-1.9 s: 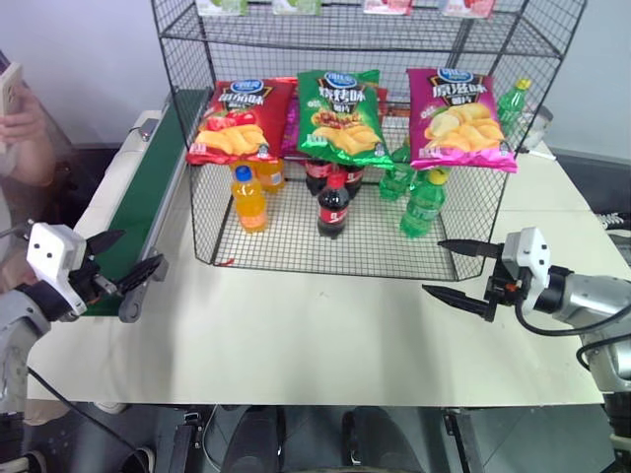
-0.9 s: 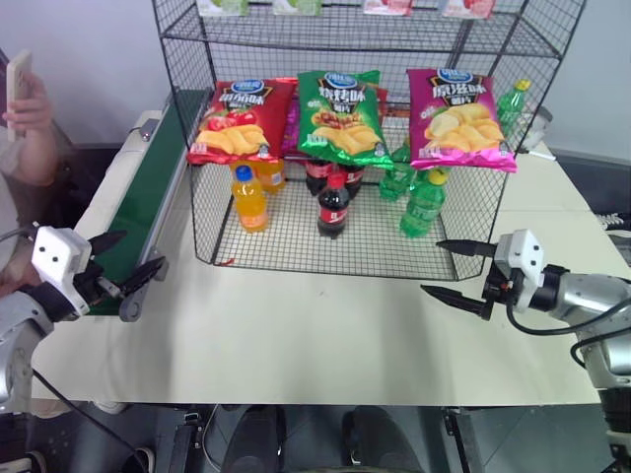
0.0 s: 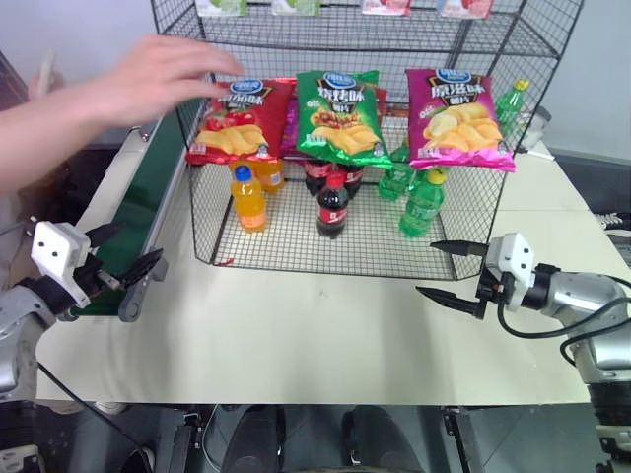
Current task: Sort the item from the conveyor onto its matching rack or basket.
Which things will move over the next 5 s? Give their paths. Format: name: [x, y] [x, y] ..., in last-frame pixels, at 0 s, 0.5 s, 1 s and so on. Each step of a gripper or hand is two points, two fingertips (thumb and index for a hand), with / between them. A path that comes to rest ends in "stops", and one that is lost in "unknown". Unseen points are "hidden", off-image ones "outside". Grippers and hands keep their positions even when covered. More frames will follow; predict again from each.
green chip bag: [341, 118] [343, 119] [234, 125] [94, 101] [134, 54] [184, 103] [179, 116] [166, 130] [156, 146] [143, 169] [131, 192]
left gripper: [125, 224]/[164, 249] [126, 231]/[165, 255] [129, 226]/[167, 251] [133, 226]/[172, 251] [140, 227]/[176, 253] [142, 230]/[178, 257] [145, 238]/[178, 265] [139, 235]/[173, 262] [128, 230]/[165, 256] [84, 237]/[130, 267] [33, 257]/[78, 294]
right gripper: [430, 244]/[415, 287] [431, 243]/[416, 286] [432, 246]/[417, 288] [432, 248]/[417, 290] [429, 245]/[414, 288] [426, 243]/[411, 286] [421, 240]/[408, 285] [413, 238]/[399, 282] [406, 235]/[394, 279] [358, 243]/[355, 293] [329, 246]/[326, 297]
hand on the left: [34, 81]/[53, 69] [56, 85]/[79, 77] [38, 70]/[57, 59] outside [30, 61]/[47, 51] [21, 39]/[35, 21] [18, 44]/[34, 25] [13, 75]/[30, 68] [2, 102]/[10, 102] [0, 106]/[10, 106] [2, 106]/[18, 105]
hand on the right: [208, 49]/[243, 71] [276, 62]/[333, 80] [202, 50]/[217, 25] [63, 33]/[81, 26] [92, 7]/[105, 8] [183, 86]/[196, 91] [159, 105]/[178, 117] outside outside outside outside

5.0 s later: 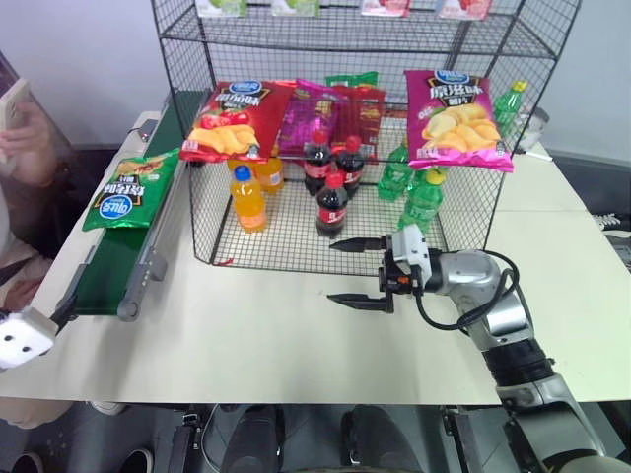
green chip bag: [131, 192] [117, 220] [101, 249] [99, 253] [108, 265] [202, 277] [272, 267] [291, 259] [306, 240] [332, 158] [347, 115]
left gripper: [33, 257]/[78, 294] [39, 255]/[84, 291] [59, 253]/[87, 284] [81, 262]/[91, 270] [92, 261]/[101, 267] [181, 265]/[191, 271] [242, 249]/[251, 254] [261, 239]/[270, 244] [240, 220]/[254, 239] [199, 204]/[223, 231] [194, 200]/[222, 225]
right gripper: [329, 246]/[326, 297] [326, 250]/[324, 301] [334, 248]/[330, 299] [340, 245]/[333, 294] [344, 239]/[338, 288] [344, 249]/[348, 292] [328, 257]/[334, 291] [316, 265]/[317, 288] [320, 256]/[320, 267] [353, 168]/[358, 166] [367, 121]/[378, 119]
hand on the left: [2, 106]/[18, 105] [2, 104]/[17, 103] [2, 102]/[17, 101] [0, 97]/[9, 90] [0, 99]/[4, 90] [0, 99]/[4, 90] [0, 100]/[2, 91] stops

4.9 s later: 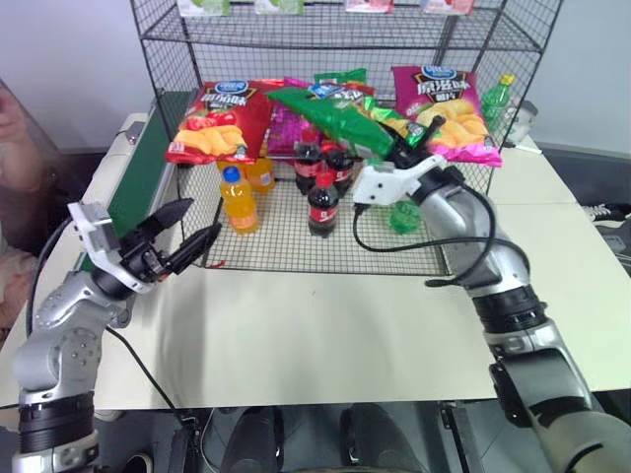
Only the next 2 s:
green chip bag: [347, 117] [348, 107] [344, 102] [335, 100] [331, 107]
left gripper: [194, 199]/[222, 224] [196, 205]/[225, 228] [197, 209]/[228, 231] [201, 212]/[232, 235] [203, 216]/[232, 239]
right gripper: [367, 122]/[379, 120] [365, 117]/[374, 112] [355, 105]/[367, 96] [334, 95]/[343, 86] [319, 72]/[301, 91]

